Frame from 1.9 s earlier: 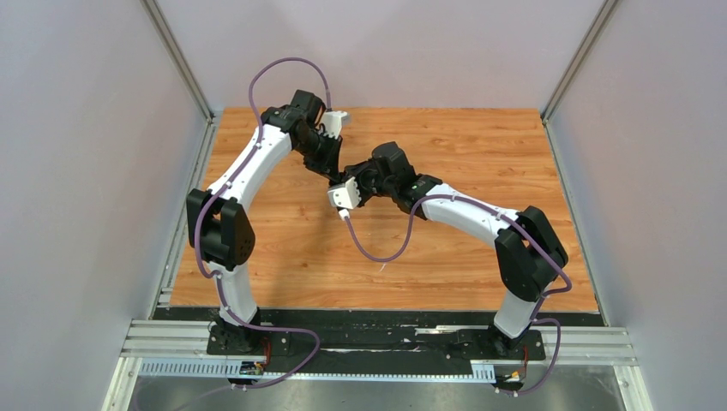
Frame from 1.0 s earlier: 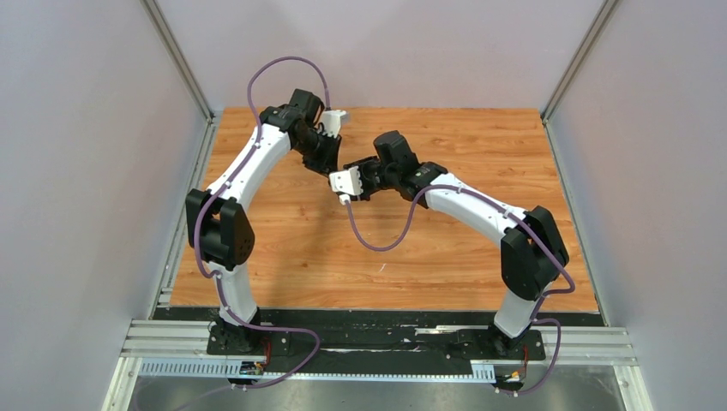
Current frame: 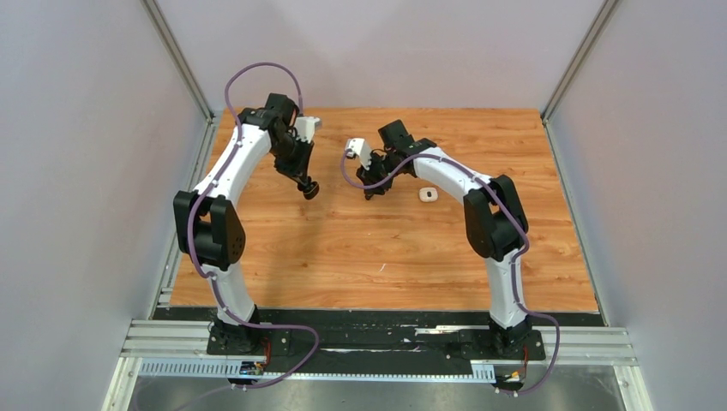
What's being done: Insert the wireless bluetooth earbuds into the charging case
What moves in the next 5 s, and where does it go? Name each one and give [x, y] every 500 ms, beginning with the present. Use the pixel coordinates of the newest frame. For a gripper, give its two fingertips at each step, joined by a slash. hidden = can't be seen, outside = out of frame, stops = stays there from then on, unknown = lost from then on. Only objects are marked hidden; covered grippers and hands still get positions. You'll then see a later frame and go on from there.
black charging case: [309, 190] [307, 188] [307, 187] [313, 192] [326, 202] [346, 199] [351, 195] stops
small black earbud: [369, 196] [369, 196] hidden hidden [368, 170] [363, 185] [360, 190] hidden hidden hidden hidden
robot's left gripper: [304, 183]/[305, 183] [301, 181]/[302, 181] [302, 180]/[303, 180] [304, 180]/[306, 180] [324, 195]/[325, 196] [346, 191]/[346, 192] [350, 183]/[351, 184] [355, 189]/[355, 191] stops
robot's right gripper: [366, 193]/[368, 186] [364, 197]/[365, 190] [367, 202]/[368, 197] [364, 200]/[364, 198] [369, 167]/[368, 166] [366, 181]/[365, 180] [363, 189]/[362, 188] [358, 193]/[357, 191] stops

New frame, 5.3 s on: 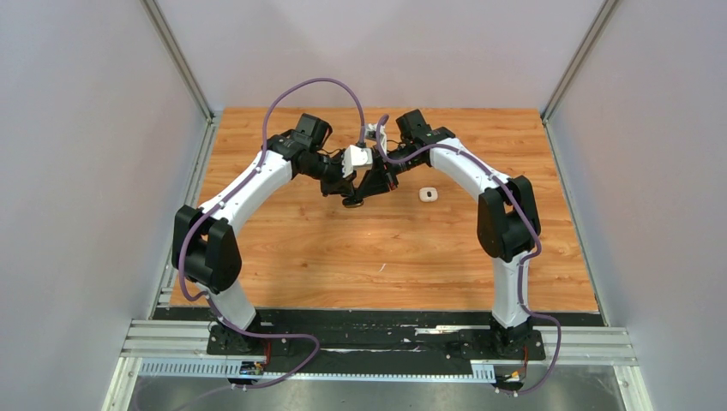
black charging case: [352, 200] [354, 201] [354, 200] [356, 199] [355, 194] [356, 193] [356, 193] [357, 193] [362, 191] [367, 188] [367, 206]
robot's left gripper: [354, 192]/[354, 193] [356, 193]/[356, 194] [356, 190]/[356, 192] [357, 192]/[357, 193] [355, 186]/[355, 187] [356, 185]/[356, 186] [356, 184]/[356, 185] [356, 184]/[356, 185] [363, 180]/[364, 181] stops
robot's right gripper: [359, 195]/[358, 194] [358, 197]/[357, 194] [359, 195]/[357, 189] [366, 187]/[364, 180] [365, 198]/[366, 182] [357, 191]/[363, 178] [358, 189]/[367, 176] [365, 190]/[368, 178] [373, 195]/[369, 184] stops

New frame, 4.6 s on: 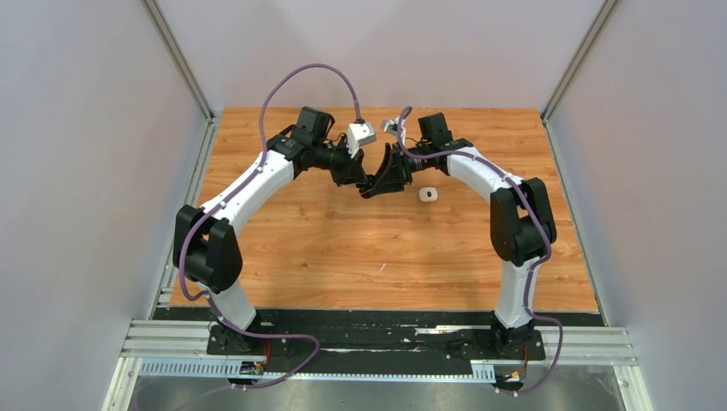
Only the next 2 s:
black charging case: [367, 188] [367, 210] [368, 231] [366, 234] [365, 236]
robot's left gripper: [367, 180]/[368, 181] [364, 171]/[369, 183] [361, 188]/[367, 197] [330, 199]/[342, 202] [298, 170]/[323, 182]
robot's right gripper: [370, 193]/[368, 188] [369, 193]/[368, 190] [369, 193]/[369, 189] [381, 205]/[387, 180] [413, 152]/[440, 143]

